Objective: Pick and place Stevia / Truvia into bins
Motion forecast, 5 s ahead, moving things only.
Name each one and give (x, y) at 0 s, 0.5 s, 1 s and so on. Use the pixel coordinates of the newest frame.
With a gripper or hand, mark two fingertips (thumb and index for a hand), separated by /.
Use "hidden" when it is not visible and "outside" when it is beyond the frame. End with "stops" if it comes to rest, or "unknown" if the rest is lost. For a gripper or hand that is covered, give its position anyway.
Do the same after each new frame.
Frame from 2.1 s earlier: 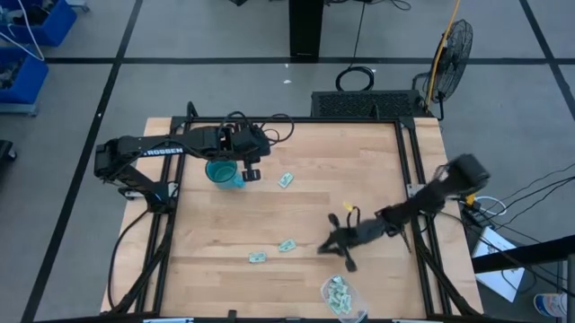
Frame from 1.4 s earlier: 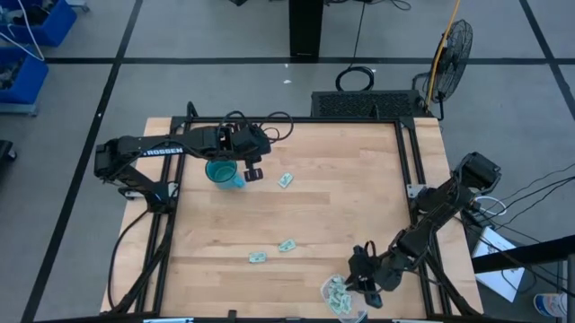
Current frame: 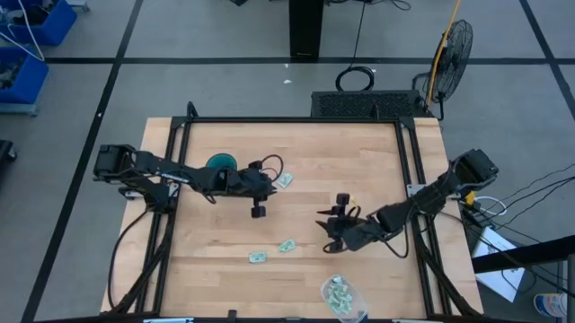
light green sweetener packet: (286, 180) (286, 180) (286, 180) (286, 180) (287, 179) (287, 180) (287, 180) (287, 180) (289, 183) (292, 188) (296, 201)
passer-by's hand: outside outside outside outside outside outside outside outside outside (55, 214)/(56, 224) (164, 91)/(165, 103)
robot's left gripper: (277, 189)/(277, 192) (283, 184)/(283, 195) (283, 177)/(285, 187) (280, 177)/(280, 179) (283, 180)/(283, 180) (290, 198)/(290, 198) (279, 180)/(280, 186) (284, 175)/(286, 184) (284, 180)/(285, 180) (291, 195)/(291, 195) (294, 223)/(294, 223)
robot's right gripper: (316, 219)/(317, 212) (314, 206)/(316, 198) (312, 206)/(313, 199) (312, 206)/(313, 199) (312, 206)/(313, 199) (312, 207)/(314, 200) (312, 210)/(313, 203) (311, 210)/(313, 203) (311, 210)/(313, 203) (312, 210)/(313, 202) (318, 209)/(319, 201)

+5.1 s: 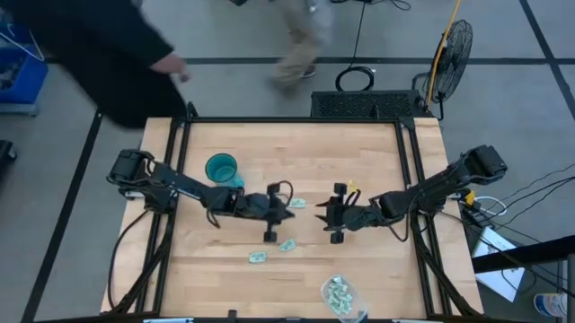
light green sweetener packet: (296, 204) (296, 203) (296, 202) (297, 202) (303, 216) (323, 260) (343, 304) (344, 308) stops
passer-by's hand: (186, 66)/(187, 79) (284, 43)/(280, 54) outside outside outside outside outside outside outside outside outside
robot's left gripper: (295, 216)/(295, 217) (293, 194)/(293, 199) (288, 190)/(288, 195) (288, 190)/(288, 195) (287, 190)/(287, 195) (287, 190)/(287, 195) (287, 187)/(288, 192) stops
robot's right gripper: (315, 213)/(316, 205) (302, 210)/(302, 202) (299, 207)/(300, 196) (300, 205)/(300, 198) (298, 205)/(298, 205) (330, 268)/(329, 267) (353, 307)/(352, 305) (352, 310)/(349, 304) (327, 276)/(324, 267) (297, 237)/(296, 229) (291, 239)/(291, 233)

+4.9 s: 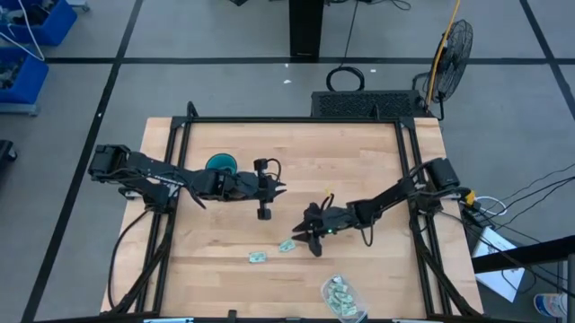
light green sweetener packet: (287, 246) (287, 246) (287, 246) (289, 249) (320, 282) (344, 304) stops
robot's left gripper: (286, 185)/(286, 189) (286, 185)/(286, 189) (286, 185)/(286, 189) (286, 185)/(286, 189) (286, 185)/(286, 189) (286, 185)/(286, 189) (285, 185)/(286, 190) (285, 185)/(285, 190) (273, 204)/(273, 208) (259, 239)/(257, 243) (264, 249)/(262, 254)
robot's right gripper: (292, 237)/(292, 231) (290, 242)/(290, 236) (292, 246)/(293, 240) (293, 244)/(293, 244) (321, 277)/(321, 277) (350, 303)/(350, 302) (357, 299)/(357, 299) (358, 290)/(358, 286) (333, 260)/(332, 256) (306, 228)/(306, 223) (303, 216)/(303, 211)

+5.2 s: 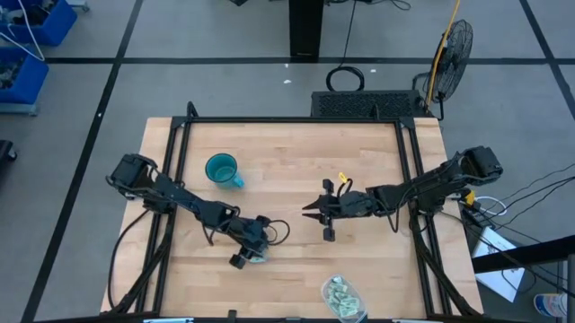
light green sweetener packet: (257, 257) (260, 252) (262, 247) (273, 237) (287, 226) (289, 224) (289, 226) (291, 232) (293, 237) (326, 267) (341, 288)
robot's left gripper: (267, 249)/(262, 257) (266, 253)/(261, 259) (268, 248)/(268, 249) (277, 239)/(277, 239) (293, 221)/(293, 221) (292, 218)/(292, 219) (293, 219)/(293, 219) (293, 219)/(293, 220) (297, 233)/(297, 233) (328, 265)/(328, 265) (351, 287)/(351, 288)
robot's right gripper: (303, 213)/(303, 209) (303, 213)/(303, 208) (303, 213)/(303, 209) (302, 216)/(302, 212) (293, 224)/(294, 221) (290, 222)/(291, 219) (288, 222)/(289, 219) (288, 221)/(288, 218) (293, 234)/(293, 232) (324, 261)/(324, 259) (362, 281)/(361, 278)

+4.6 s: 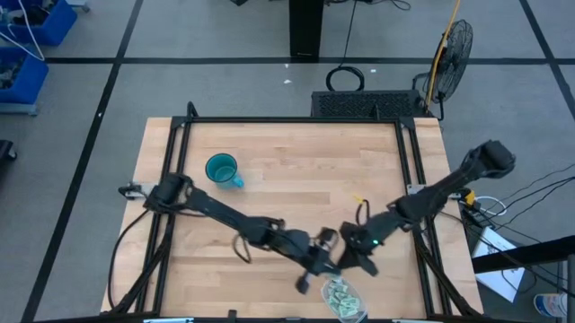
light green sweetener packet: (334, 275) (342, 292) stops
robot's left gripper: (338, 271)/(338, 271) (350, 288)/(349, 288) (350, 278)/(346, 286) (304, 185)/(303, 196) (240, 162)/(242, 173) (225, 144)/(228, 154) (218, 139)/(222, 148) (227, 148)/(231, 155) (222, 163)/(224, 171) (229, 188)/(228, 197) (226, 192)/(224, 201)
robot's right gripper: (337, 269)/(337, 267) (361, 280)/(360, 277) (356, 275)/(355, 272) (366, 278)/(364, 276) (384, 251)/(381, 248) (378, 228)/(375, 225) (366, 213)/(365, 210) (361, 206)/(360, 203) stops

